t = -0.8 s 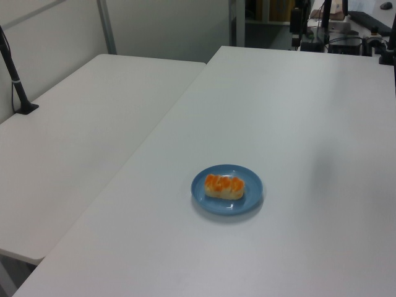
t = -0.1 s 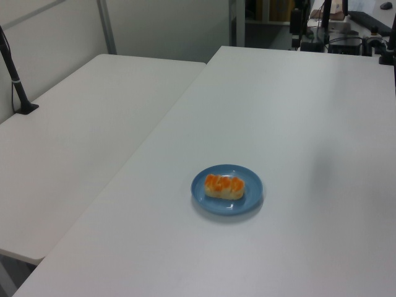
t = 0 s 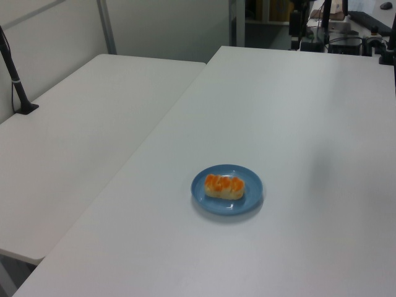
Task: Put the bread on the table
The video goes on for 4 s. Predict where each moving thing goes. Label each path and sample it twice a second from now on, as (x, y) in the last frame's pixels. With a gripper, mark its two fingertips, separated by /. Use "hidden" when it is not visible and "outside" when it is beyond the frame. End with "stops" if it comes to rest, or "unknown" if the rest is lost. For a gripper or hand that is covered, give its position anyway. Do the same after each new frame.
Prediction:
orange-topped bread roll: (225, 187) (225, 187) (225, 187) (224, 186) (223, 178) (225, 144) (239, 125) (246, 132) (246, 132)
gripper: (302, 36)/(296, 48) (269, 71)/(261, 84) (237, 143)/(227, 159) (231, 175)/(222, 194) (225, 181)/(221, 190) (228, 142)/(223, 150) (244, 120)/(240, 128) (248, 118)/(241, 134) (257, 84)/(248, 98)

